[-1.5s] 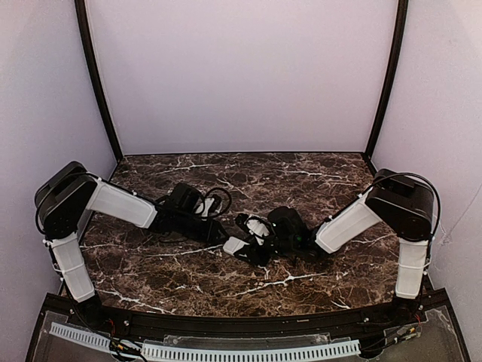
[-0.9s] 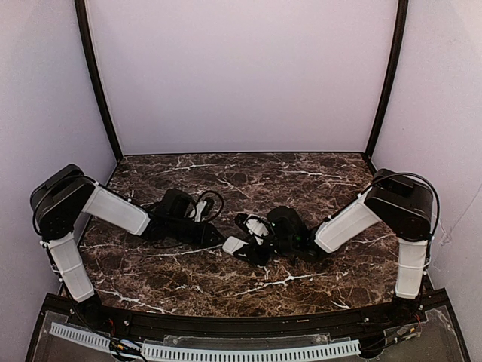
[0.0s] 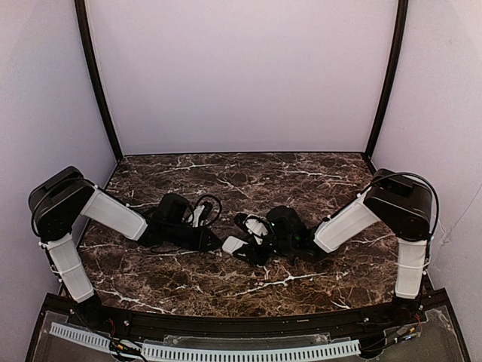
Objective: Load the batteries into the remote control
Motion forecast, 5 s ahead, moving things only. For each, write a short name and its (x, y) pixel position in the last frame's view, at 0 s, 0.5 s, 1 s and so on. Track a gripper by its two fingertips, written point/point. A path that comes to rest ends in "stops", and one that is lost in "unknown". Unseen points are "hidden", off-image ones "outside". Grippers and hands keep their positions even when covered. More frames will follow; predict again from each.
robot's left gripper: (218, 245)/(222, 245) (219, 246)/(221, 246) (221, 247)/(224, 246) (226, 240)/(228, 240) (227, 239)/(227, 239) (227, 241)/(228, 242) (240, 249)/(241, 249) (230, 243)/(234, 243) (216, 242)/(222, 242) (225, 243)/(226, 243) (214, 234)/(228, 237)

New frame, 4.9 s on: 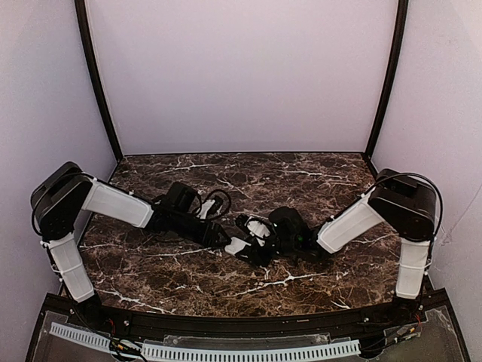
white remote control with red keypad: (249, 252) (249, 253) (249, 253) (255, 243) (261, 233) (266, 223) (262, 177) (264, 172) (264, 175) (262, 198) (259, 223)
white battery cover: (236, 245) (237, 246) (237, 246) (242, 238) (247, 230) (252, 221) (252, 187) (254, 185) (255, 188) hidden hidden
robot's left gripper: (219, 239)/(230, 241) (212, 208)/(227, 225) (235, 222)/(231, 247) (249, 238)/(239, 259) (253, 249)/(245, 263) (265, 222)/(259, 238) (262, 169)/(259, 189) (265, 167)/(259, 186) (266, 172)/(261, 189) (227, 151)/(237, 170) (192, 160)/(216, 168)
robot's right gripper: (237, 256)/(246, 243) (254, 240)/(269, 217) (279, 212)/(298, 195) (288, 212)/(306, 198) (292, 209)/(308, 197) (295, 195)/(308, 178) (284, 194)/(284, 167) (268, 188)/(268, 160) (264, 175)/(265, 158) (255, 174)/(262, 163) (247, 226)/(257, 219)

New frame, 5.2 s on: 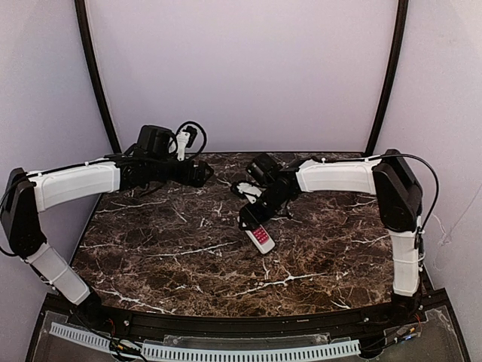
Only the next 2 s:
robot's left gripper: (188, 165)/(213, 172) (185, 180)/(211, 185) (187, 178)/(212, 182) (171, 168)/(196, 165) (169, 206)/(193, 204)
robot's right gripper: (242, 229)/(253, 221) (239, 237)/(250, 229) (234, 238)/(253, 224) (276, 184)/(296, 179) (282, 217)/(301, 213)

